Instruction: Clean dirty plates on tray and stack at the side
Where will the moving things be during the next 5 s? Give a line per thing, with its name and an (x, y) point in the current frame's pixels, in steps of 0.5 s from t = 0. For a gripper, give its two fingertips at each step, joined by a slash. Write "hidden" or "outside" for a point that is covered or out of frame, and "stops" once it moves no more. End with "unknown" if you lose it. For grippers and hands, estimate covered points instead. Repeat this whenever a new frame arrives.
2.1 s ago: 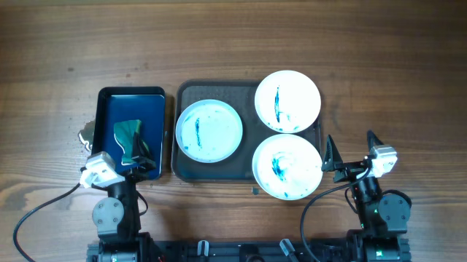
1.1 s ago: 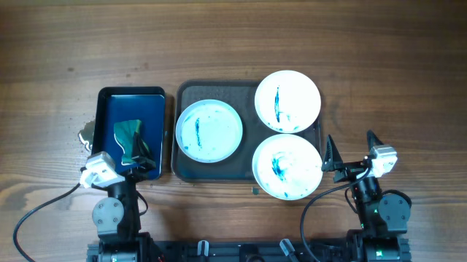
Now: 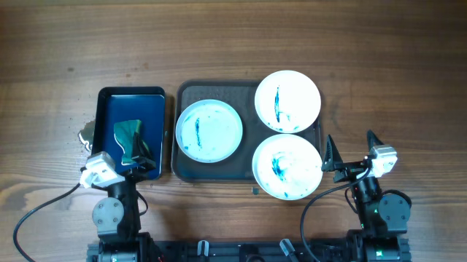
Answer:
robot's left gripper: (98, 148)/(133, 135) (98, 148)/(133, 135) (99, 148)/(134, 135) (103, 139)/(141, 130) (100, 109)/(139, 95) (105, 97)/(143, 82) (108, 99)/(145, 85) (111, 107)/(147, 93) (115, 120)/(149, 105) (118, 145)/(140, 133) (127, 145)/(145, 137)
robot's right gripper: (329, 136)/(367, 132) (329, 136)/(367, 132) (328, 137)/(366, 131) (322, 136)/(360, 125) (316, 101)/(350, 96) (279, 95)/(302, 97) (231, 117)/(249, 118) (241, 124)/(247, 124) (239, 128)/(239, 128) stops

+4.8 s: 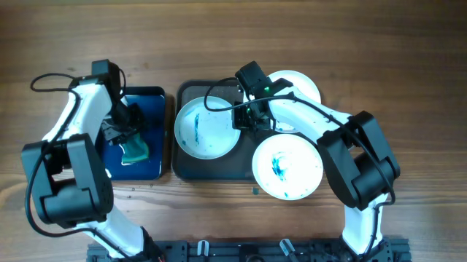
white plate with thin blue streak: (207, 127) (207, 125) (206, 124) (206, 124) (207, 125) (208, 126) (207, 126) (207, 126) (206, 124) (207, 124) (217, 103)
green sponge: (131, 141) (132, 143) (134, 145) (170, 126) (201, 121) (213, 130) (207, 129) (201, 127) (189, 122) (126, 105) (112, 106)
robot's left gripper: (126, 142)/(146, 133) (126, 150)/(145, 142) (135, 143)/(135, 143) (160, 111)/(160, 111) (197, 122)/(197, 122) (190, 126)/(190, 126) (208, 119)/(208, 119) (198, 126)/(198, 126) (184, 119)/(184, 119) (122, 96)/(122, 96) (105, 98)/(105, 98)
robot's right gripper: (238, 127)/(239, 127) (237, 125)/(238, 125) (237, 124)/(237, 124) (237, 124)/(237, 124) (238, 124)/(239, 124) (238, 124)/(238, 124) (238, 125)/(238, 125) (238, 125)/(238, 125) (238, 124)/(238, 124) (238, 125)/(238, 125) (251, 98)/(252, 98)

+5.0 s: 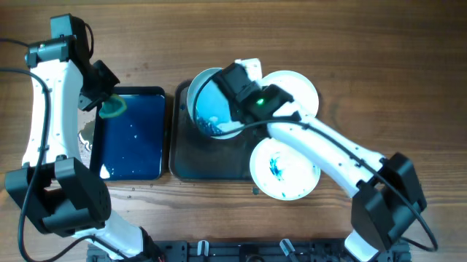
white plate with thin blue streak: (217, 103) (224, 83) (232, 100) (316, 101) (364, 110) (361, 122) stops
white plate with long blue streak: (285, 102) (285, 102) (285, 102) (285, 102) (285, 102) (285, 102) (285, 102) (281, 102) (242, 115) (216, 122) (213, 119)
green sponge: (112, 106) (112, 106) (118, 106) (145, 101) (163, 98) (166, 96) (168, 95) (169, 95) (170, 94) (170, 94) (178, 97)
robot's left gripper: (105, 98)/(105, 98) (105, 98)/(105, 98) (105, 99)/(105, 99) (145, 91)/(145, 91) (161, 87)/(162, 87) (163, 86)/(163, 86) (166, 85)/(166, 85) (166, 85)/(166, 85) (167, 84)/(167, 84) (167, 83)/(167, 83) (176, 89)/(176, 89)
robot's right gripper: (251, 98)/(252, 98) (248, 88)/(248, 88) (241, 104)/(241, 104) (339, 81)/(339, 81) (391, 140)/(392, 140) (376, 100)/(384, 107) (317, 98)/(325, 98) (317, 99)/(317, 99) (264, 107)/(264, 107) (246, 121)/(249, 122) (244, 125)/(245, 125)

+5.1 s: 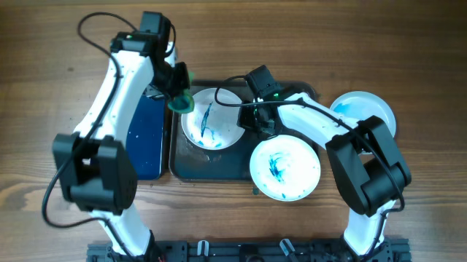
white plate with long blue streak: (213, 119) (213, 119) (212, 116) (211, 117) (215, 113) (211, 121) (212, 117) (212, 122) (229, 93) (224, 74) (244, 92)
green sponge: (181, 98) (202, 121) (220, 118) (201, 124) (220, 118) (212, 132) (205, 111) (168, 89) (155, 85) stops
robot's left gripper: (181, 93)/(182, 93) (204, 117)/(204, 117) (218, 114)/(218, 114) (208, 128)/(208, 128) (210, 104)/(211, 104) (215, 127)/(215, 127) (202, 106)/(202, 106) (165, 78)/(165, 78) (151, 75)/(152, 75) stops
robot's right gripper: (244, 125)/(245, 126) (244, 126)/(244, 126) (244, 124)/(244, 124) (242, 125)/(243, 125) (244, 122)/(245, 122) (242, 125)/(243, 125) (242, 125)/(243, 125) (244, 125)/(244, 125) (265, 94)/(265, 94) (248, 77)/(249, 77) (249, 110)/(249, 110)

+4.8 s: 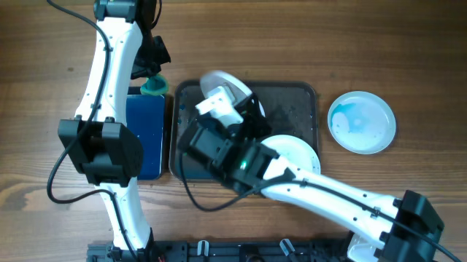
white plate with long blue streak: (232, 100) (261, 79) (324, 105) (361, 121) stops
white plate with blue blotch: (285, 167) (285, 167) (285, 167) (285, 167) (285, 167) (285, 167) (286, 167) (268, 142) (247, 117) (238, 121) (231, 120)
green sponge: (155, 85) (155, 85) (155, 84) (155, 83) (156, 82) (158, 81) (158, 81) (158, 80) (160, 79) (170, 78) (192, 78)
robot's left gripper: (151, 75)/(151, 75) (151, 75)/(151, 75) (152, 73)/(152, 73) (152, 72)/(152, 72) (155, 71)/(155, 71) (156, 69)/(156, 69) (156, 69)/(156, 69) (156, 69)/(156, 69) (156, 68)/(156, 68) (160, 68)/(160, 68) (192, 68)/(192, 68)
robot's right gripper: (255, 97)/(255, 97) (302, 87)/(302, 87) (404, 146)/(404, 146) (379, 144)/(385, 150) (329, 149)/(339, 153) (321, 165)/(332, 170) (320, 172)/(327, 175) (315, 166)/(315, 166) (270, 126)/(270, 126) (260, 113)/(271, 117) (262, 117)/(264, 117)

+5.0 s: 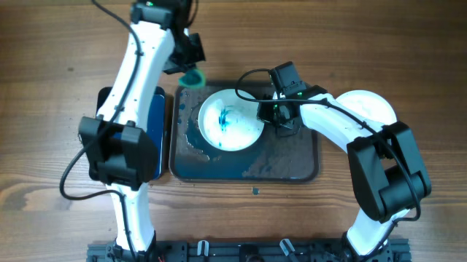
white plate with blue blotch: (231, 120) (229, 111) (227, 119) (226, 117) (225, 115) (227, 117) (224, 124) (225, 118) (228, 117) (244, 115) (269, 105)
green sponge: (192, 78) (205, 95) (208, 116) (212, 117) (215, 118) (239, 114) (225, 128) (200, 118) (191, 102) (189, 91) (189, 91)
robot's left gripper: (192, 68)/(192, 68) (205, 86)/(205, 86) (208, 109)/(208, 109) (237, 133)/(237, 133) (208, 113)/(208, 113) (247, 116)/(247, 116) (210, 126)/(210, 126) (207, 117)/(207, 117) (187, 85)/(187, 85) stops
robot's right gripper: (262, 117)/(264, 117) (259, 119)/(260, 119) (257, 125)/(258, 125) (259, 125)/(259, 125) (256, 122)/(257, 123) (258, 123)/(259, 123) (255, 125)/(255, 125) (258, 122)/(258, 122) (253, 120)/(258, 122) (286, 111)/(287, 111) (292, 104)/(292, 104)

